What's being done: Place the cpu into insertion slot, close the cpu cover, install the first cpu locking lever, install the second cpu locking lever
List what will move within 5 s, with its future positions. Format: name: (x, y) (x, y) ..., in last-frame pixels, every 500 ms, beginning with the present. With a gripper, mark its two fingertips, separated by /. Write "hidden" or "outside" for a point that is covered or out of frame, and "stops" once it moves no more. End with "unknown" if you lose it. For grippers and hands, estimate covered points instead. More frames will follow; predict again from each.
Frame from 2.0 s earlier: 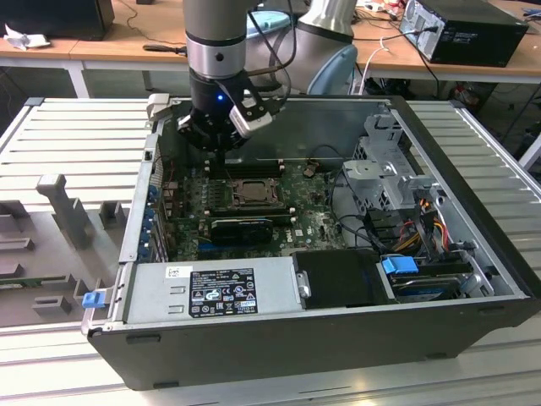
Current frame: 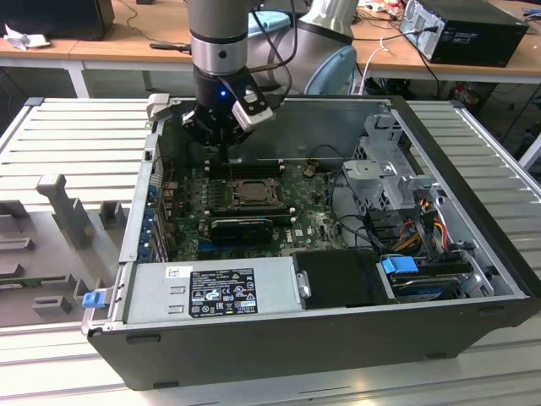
first metal cpu locking lever: (231, 174) (241, 173) (249, 173) (249, 173) (249, 173) (249, 173) (250, 174) (250, 176) stops
gripper: (224, 163)/(224, 163) (233, 164)/(233, 164) (241, 164)/(240, 164) (245, 162)/(245, 162) (250, 166)/(250, 166) (254, 168)/(253, 168) (257, 170)/(257, 170) (259, 173)/(258, 173) (260, 174)/(260, 174) stops

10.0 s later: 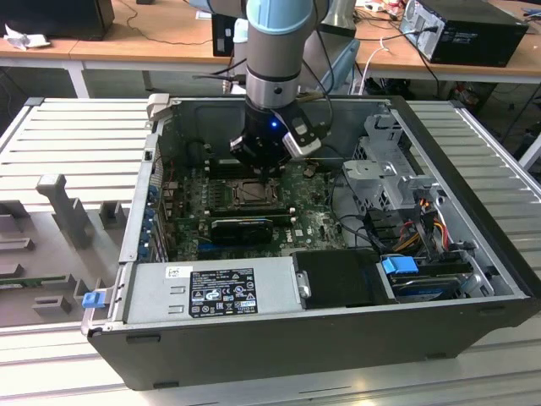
gripper: (263, 183)/(263, 183) (264, 178)/(263, 178) (264, 179)/(264, 179) (265, 184)/(264, 184) (265, 184)/(265, 184) (265, 189)/(265, 189) (266, 193)/(265, 193) (265, 193)/(265, 193) (266, 198)/(265, 198) stops

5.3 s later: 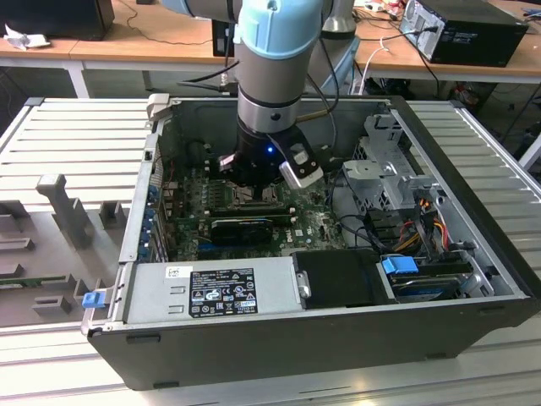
gripper: (260, 198)/(260, 198) (252, 199)/(251, 199) (251, 200)/(250, 200) (250, 204)/(250, 204) (249, 205)/(249, 205) (245, 206)/(244, 206) (237, 208)/(236, 209) stops

